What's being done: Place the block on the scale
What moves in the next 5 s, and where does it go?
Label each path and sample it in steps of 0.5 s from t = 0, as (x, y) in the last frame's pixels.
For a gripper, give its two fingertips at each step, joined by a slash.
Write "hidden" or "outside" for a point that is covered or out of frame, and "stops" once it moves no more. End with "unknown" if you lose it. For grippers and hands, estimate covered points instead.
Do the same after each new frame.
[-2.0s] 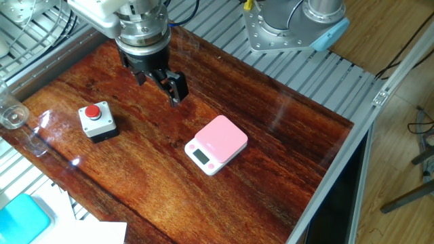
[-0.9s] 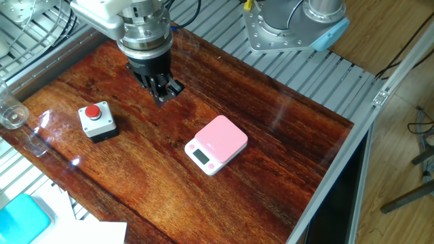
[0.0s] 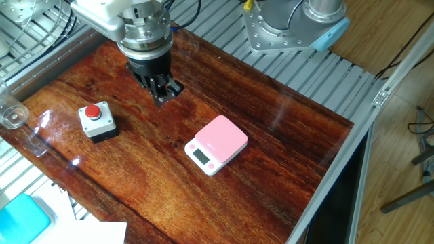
gripper: (162, 103)/(161, 102) (164, 103)/(160, 101) (172, 102)/(157, 95) (174, 95)/(154, 86) (173, 92)/(153, 84) (171, 92)/(151, 85) (171, 95)/(149, 87) (168, 95)/(143, 88) (142, 91)/(115, 89) (130, 90)/(98, 89) (122, 91)/(89, 89)

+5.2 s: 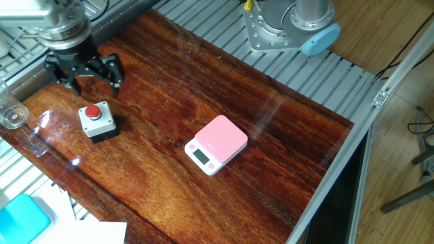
gripper: (118, 93)/(85, 93) (109, 100)/(77, 104) (101, 100)/(70, 100) (104, 100)/(74, 98) (105, 110)/(79, 109) (106, 114)/(82, 112) (105, 116)/(84, 114) (100, 116)/(86, 114) (93, 116)/(89, 115) (89, 112)/(89, 112) (90, 104)/(89, 104)

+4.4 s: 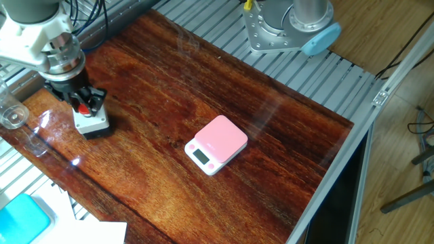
white and black box with red button: (92, 119) (92, 120) (92, 121) (102, 120) (130, 117) (144, 122) (165, 121) (177, 119) (188, 116) (199, 113) (202, 117)
gripper: (89, 113)/(89, 113) (90, 105)/(90, 105) (89, 110)/(89, 110) (99, 112)/(98, 112) (125, 108)/(125, 108) (138, 113)/(137, 113) (151, 117)/(151, 117) (178, 110)/(178, 109) (186, 112)/(185, 111) (197, 105)/(197, 104) (209, 105)/(209, 105)

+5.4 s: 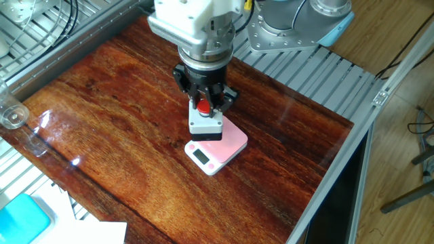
white and black box with red button: (205, 119) (207, 124) (212, 127) (218, 127) (221, 131) (224, 132) (226, 129) (223, 124) (223, 125) (222, 127) (220, 129)
gripper: (207, 110)/(206, 110) (209, 114)/(208, 114) (216, 116)/(215, 116) (222, 116)/(221, 116) (225, 120)/(225, 120) (228, 121)/(227, 121) (229, 117)/(229, 117) (225, 114)/(225, 114) (226, 115)/(226, 115) (225, 118)/(225, 118) (224, 120)/(224, 120)

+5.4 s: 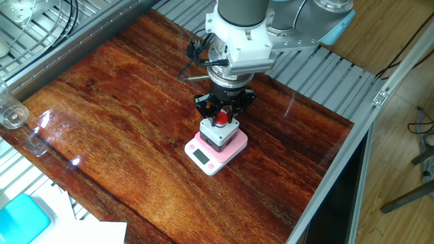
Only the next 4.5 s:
gripper: (222, 121)/(222, 121) (225, 121)/(219, 122) (229, 120)/(216, 122) (233, 118)/(215, 122) (235, 117)/(216, 121) (236, 108)/(217, 111) (230, 86)/(211, 85) (224, 80)/(205, 75) (220, 78)/(204, 71) (218, 68)/(204, 61)

